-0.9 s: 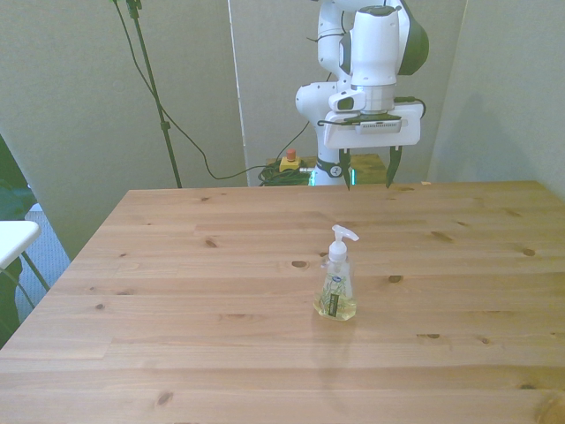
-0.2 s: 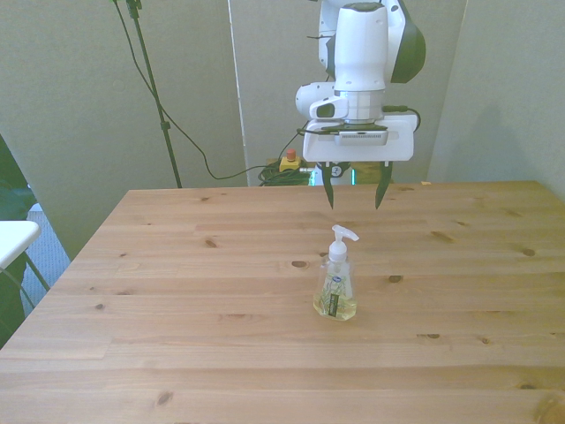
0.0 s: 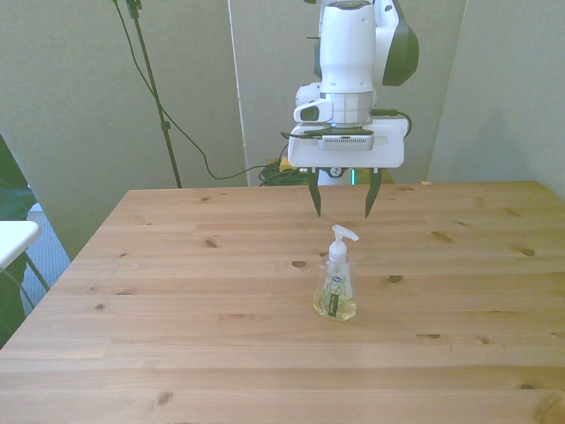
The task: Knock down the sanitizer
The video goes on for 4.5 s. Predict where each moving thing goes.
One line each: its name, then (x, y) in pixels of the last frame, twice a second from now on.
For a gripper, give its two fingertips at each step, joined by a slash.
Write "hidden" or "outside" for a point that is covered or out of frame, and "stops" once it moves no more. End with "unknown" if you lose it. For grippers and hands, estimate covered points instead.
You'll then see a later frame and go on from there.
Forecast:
clear sanitizer pump bottle: (335, 284) (335, 284) (335, 284) (335, 284) (334, 291) (329, 340) (327, 360) stops
robot gripper: (320, 217)/(366, 218) (321, 239)/(359, 241) (324, 256)/(350, 259) (335, 259)/(346, 262) (325, 276)/(329, 277) (295, 283)/(300, 284) (286, 290)/(290, 290) (298, 290)/(302, 290) (318, 258)/(341, 261) (329, 242)/(370, 246)

